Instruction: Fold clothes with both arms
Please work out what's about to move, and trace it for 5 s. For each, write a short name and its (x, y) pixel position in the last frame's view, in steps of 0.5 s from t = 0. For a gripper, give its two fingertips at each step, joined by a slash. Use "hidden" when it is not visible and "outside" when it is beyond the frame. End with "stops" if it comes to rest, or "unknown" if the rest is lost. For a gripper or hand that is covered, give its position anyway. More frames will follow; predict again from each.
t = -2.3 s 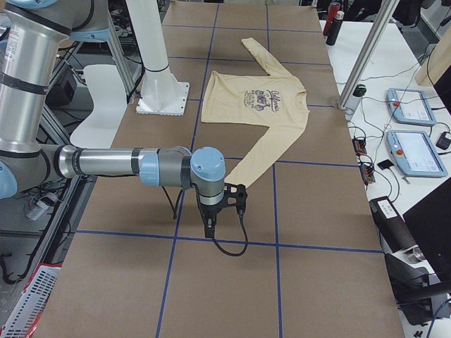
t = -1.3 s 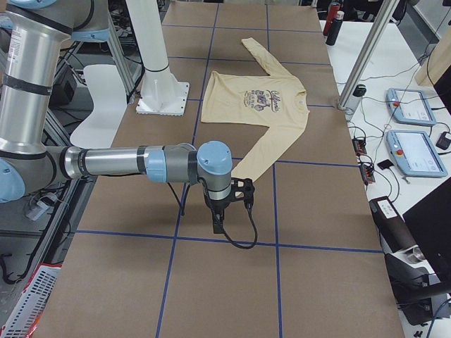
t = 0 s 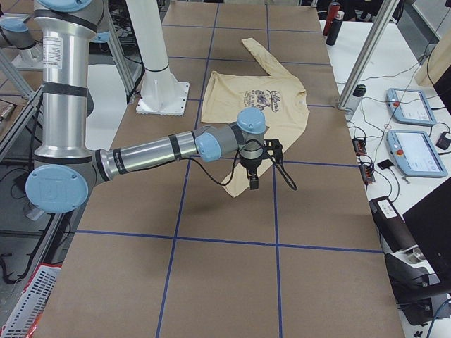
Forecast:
robot's right gripper: (249, 167)/(252, 186) (247, 163)/(247, 182) (245, 175)/(244, 193) (245, 184)/(245, 196) (236, 190)/(236, 199) (233, 191)/(232, 198) (233, 191)/(233, 197) (233, 193)/(233, 196) (237, 192)/(237, 192) (252, 152)/(252, 152) (264, 112)/(264, 112)

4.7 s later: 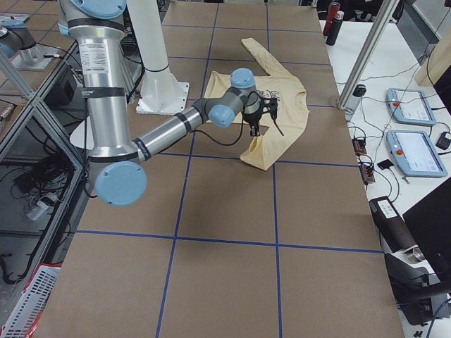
yellow long-sleeve printed shirt: (260, 105) (261, 102) (260, 99) (259, 96) stops
robot's right gripper: (259, 133)/(259, 133) (269, 100)/(269, 100) (283, 79)/(283, 79) (286, 71)/(286, 71) (284, 64)/(284, 64) (281, 56)/(281, 56) (281, 49)/(281, 57) (288, 52)/(288, 63) (302, 62)/(300, 76) (314, 80)/(309, 98) (295, 129)/(295, 147)

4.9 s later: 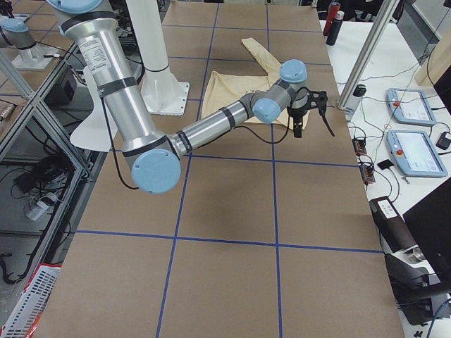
robot's left gripper: outside/(269, 3) (266, 10)/(263, 15) (255, 23)/(253, 29) (249, 32)/(248, 38) (247, 35)/(247, 40) (246, 38)/(245, 43) (244, 41)/(244, 44) (244, 42)/(244, 44) (244, 43)/(244, 43) (248, 42)/(247, 42) (261, 43)/(261, 43)
robot's right gripper: (302, 113)/(301, 132) (274, 167)/(277, 187) (263, 183)/(267, 205) (263, 183)/(267, 205) (263, 183)/(267, 205) (263, 182)/(268, 204) stops

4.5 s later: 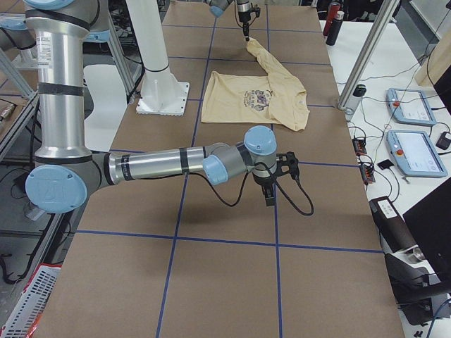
robot's left gripper: (247, 41)/(247, 42) (260, 43)/(260, 43) (272, 46)/(272, 46) (286, 54)/(286, 54) (281, 83)/(281, 83) (278, 102)/(280, 103) (276, 99)/(284, 106) (265, 85)/(268, 93) (251, 64)/(249, 71) (242, 57)/(238, 63) (233, 61)/(229, 67)
robot's right gripper: (265, 180)/(270, 202) (265, 180)/(270, 202) (266, 180)/(270, 202) (266, 180)/(270, 201) (266, 179)/(271, 201) (266, 179)/(270, 201) (267, 176)/(272, 198) (268, 154)/(269, 174) (251, 125)/(249, 143) (226, 117)/(222, 132) (213, 117)/(210, 131)

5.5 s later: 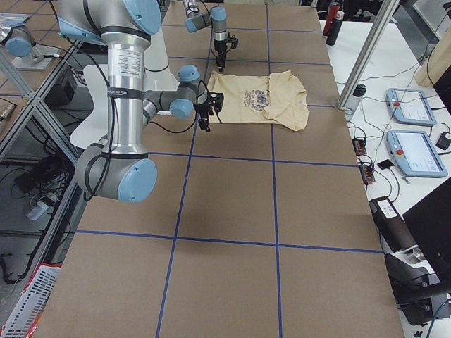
robot's left gripper: (224, 68)/(221, 72) (217, 72)/(215, 75) stops
robot's right gripper: (212, 116)/(209, 131) (212, 116)/(209, 130) (212, 115)/(209, 130) (213, 114)/(210, 128) (214, 107)/(210, 120) (210, 109)/(206, 120) (208, 114)/(205, 122) (208, 115)/(205, 123) (206, 116)/(204, 123) (206, 118)/(205, 120) (207, 117)/(207, 117)

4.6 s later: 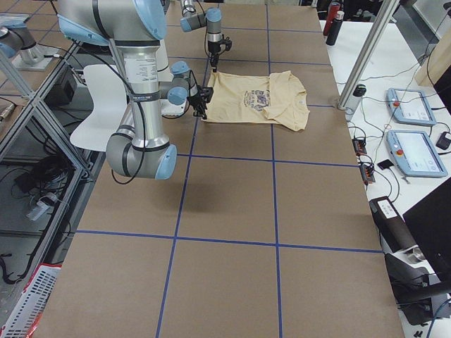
yellow long-sleeve printed shirt: (256, 99) (247, 95) (238, 91) (232, 90) (234, 93) (238, 95) (241, 96) (242, 96) stops
robot's left gripper: (215, 73)/(215, 73) (214, 71)/(214, 71) (203, 57)/(203, 57) (188, 37)/(188, 37) (201, 49)/(201, 49) (227, 56)/(227, 56) (242, 54)/(242, 54) (249, 61)/(249, 61) (254, 63)/(254, 63) (256, 63)/(256, 63) (258, 58)/(257, 63)
robot's right gripper: (206, 118)/(205, 119) (207, 115)/(207, 115) (204, 98)/(204, 98) (185, 85)/(185, 85) (201, 93)/(201, 94) (226, 98)/(226, 98) (244, 95)/(244, 96) (253, 99)/(253, 100) (259, 108)/(259, 108) (262, 110)/(262, 110) (265, 106)/(264, 111)

